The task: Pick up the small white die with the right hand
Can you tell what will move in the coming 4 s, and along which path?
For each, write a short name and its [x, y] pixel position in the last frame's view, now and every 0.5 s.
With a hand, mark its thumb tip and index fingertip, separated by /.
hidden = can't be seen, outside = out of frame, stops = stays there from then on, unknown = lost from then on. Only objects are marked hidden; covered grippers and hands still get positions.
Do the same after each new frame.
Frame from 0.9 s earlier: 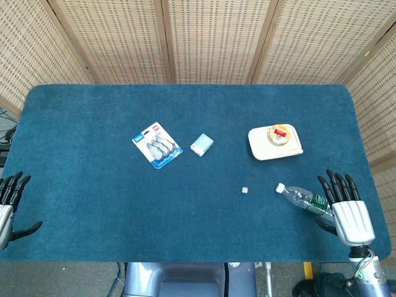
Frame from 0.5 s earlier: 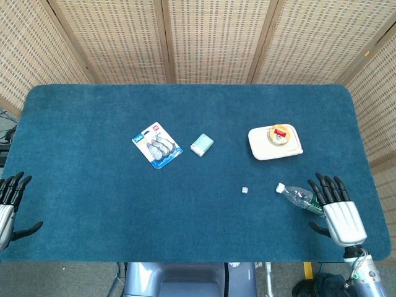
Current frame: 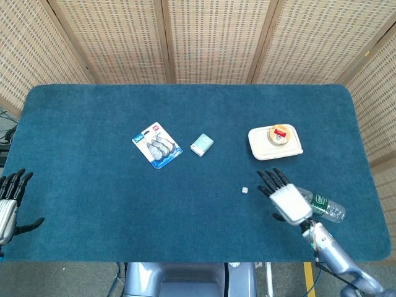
small white die: [245, 190] hidden [245, 190] [244, 190] [244, 189] [238, 189] [223, 175] [195, 157] [178, 161]
right robot hand: [273, 215]/[259, 187] [249, 202]/[235, 181] [246, 196]/[235, 177] [246, 193]/[239, 180] [246, 192]/[241, 184] [240, 192]/[235, 183] [226, 179]/[219, 164] [227, 173]/[216, 150] [266, 179]/[257, 140]

